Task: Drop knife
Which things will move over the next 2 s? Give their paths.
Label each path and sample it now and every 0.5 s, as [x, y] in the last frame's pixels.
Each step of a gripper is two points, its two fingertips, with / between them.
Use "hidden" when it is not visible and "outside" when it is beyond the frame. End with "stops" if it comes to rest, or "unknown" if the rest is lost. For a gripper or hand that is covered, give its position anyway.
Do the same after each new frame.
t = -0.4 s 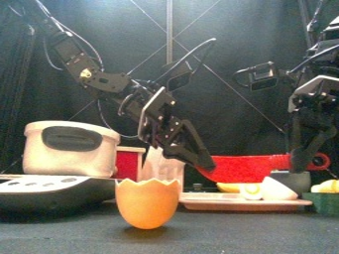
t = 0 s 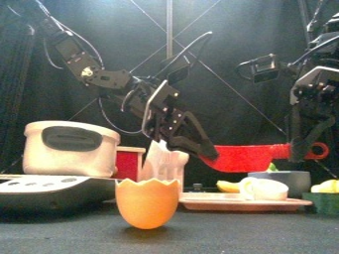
red plastic knife: [261, 157] [265, 141] [291, 145] [314, 158] [326, 173]
left gripper: [217, 157]/[208, 156] [229, 125]/[215, 134] [212, 110]/[202, 120] [197, 99]/[190, 110] [190, 95]/[183, 108]
right gripper: [296, 162]/[291, 158] [298, 152]/[295, 148] outside outside outside

